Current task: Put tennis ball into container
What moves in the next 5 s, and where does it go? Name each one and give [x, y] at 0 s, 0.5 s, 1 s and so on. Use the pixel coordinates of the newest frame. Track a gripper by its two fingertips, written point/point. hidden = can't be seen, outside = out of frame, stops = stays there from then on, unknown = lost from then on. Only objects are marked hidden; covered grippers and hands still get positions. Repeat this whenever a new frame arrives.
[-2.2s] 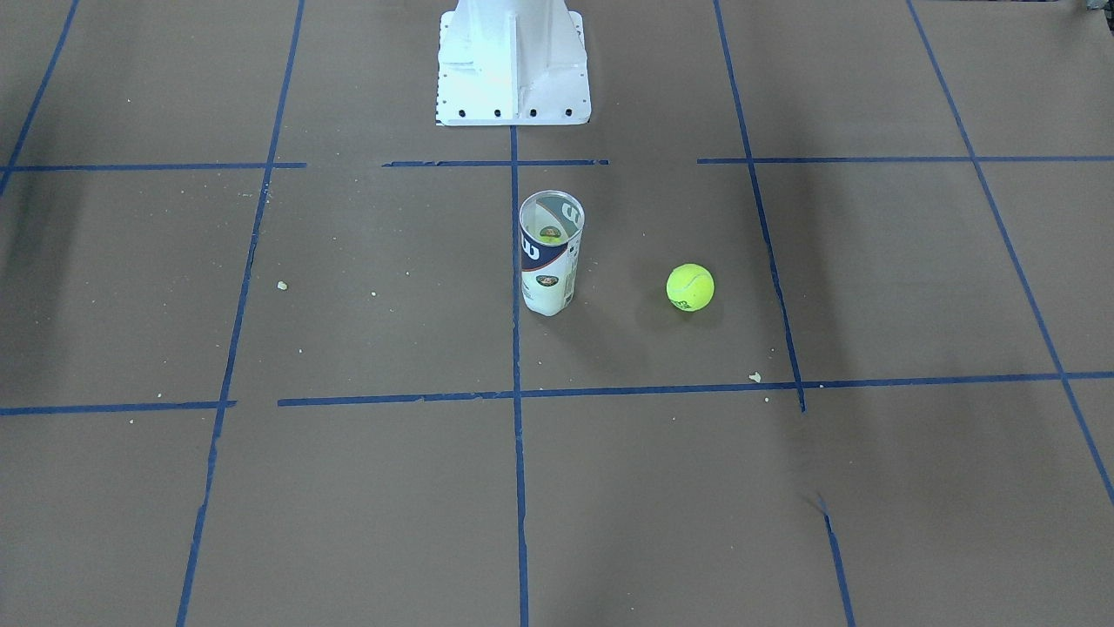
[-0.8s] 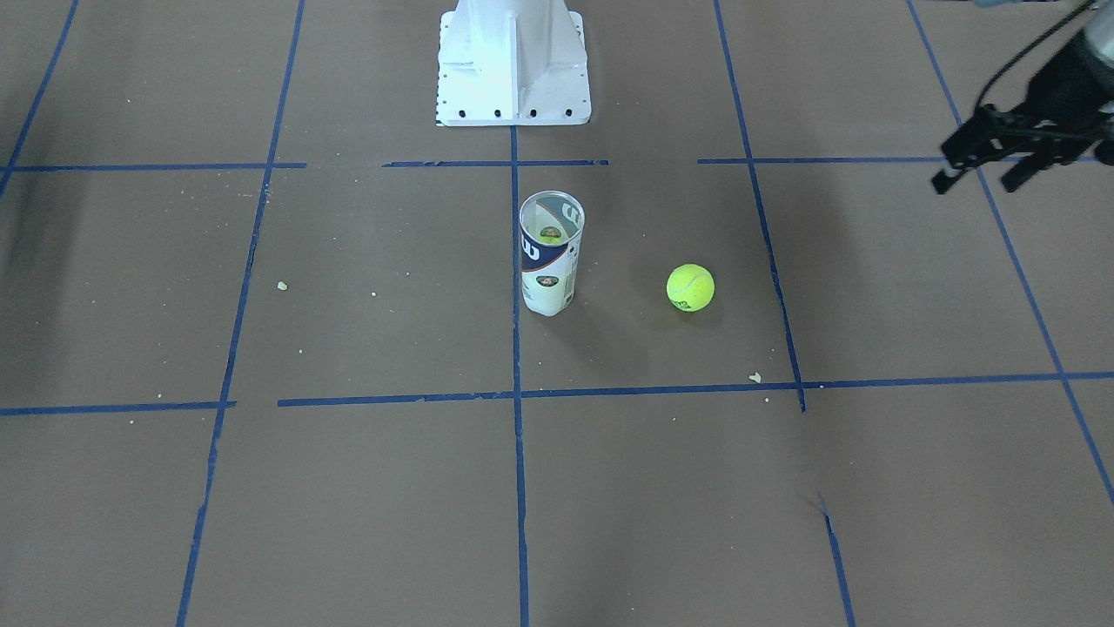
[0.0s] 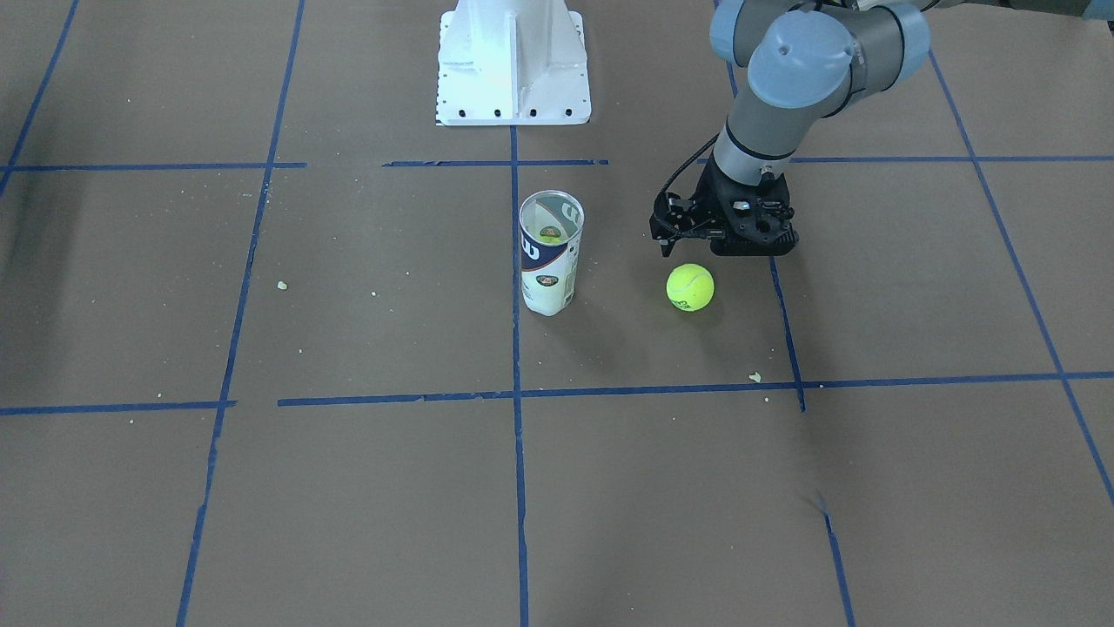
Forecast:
yellow tennis ball: [689, 287] [689, 287] [690, 287] [692, 287] [694, 286] [697, 263] [691, 236] [649, 205] [607, 174] [587, 189] [567, 204]
robot's left gripper: [730, 254]/[666, 256] [718, 281]/[658, 283] [720, 291]/[660, 292] [724, 295]/[665, 297] [725, 300]/[669, 302] [705, 292]/[670, 293] [721, 249]/[680, 251] [679, 185]/[632, 187] [612, 207]/[565, 210] [595, 226]/[548, 229] [582, 227]/[536, 228]

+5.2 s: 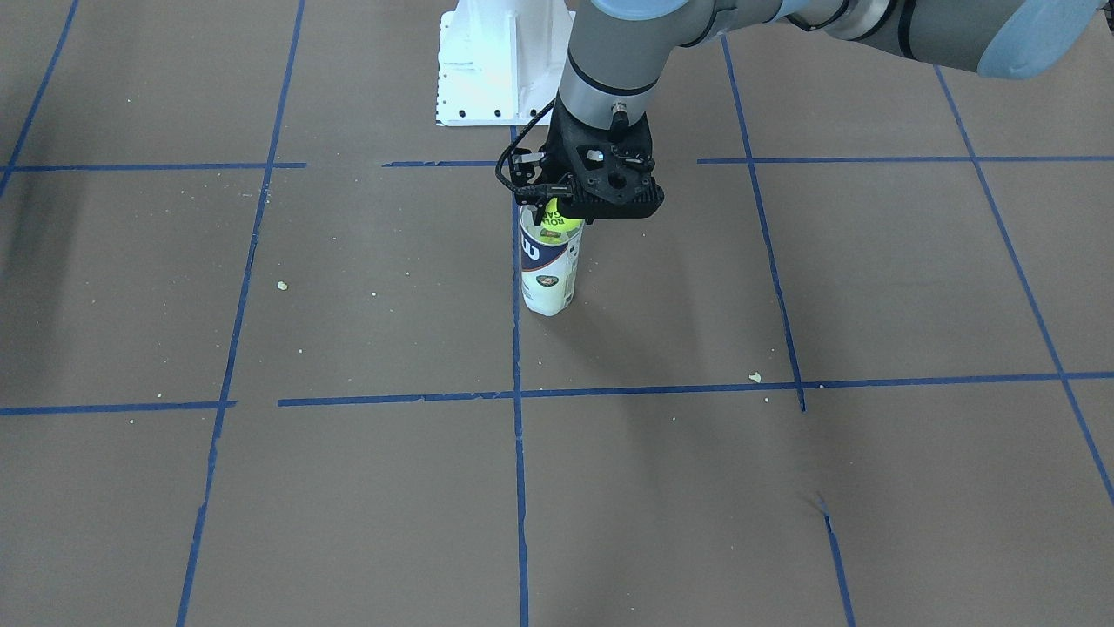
robot's left gripper: [581, 226]/[535, 227] [596, 218]/[520, 218] [619, 203]/[543, 200] [779, 247]/[700, 246] outside/[1023, 275] outside outside outside outside outside outside

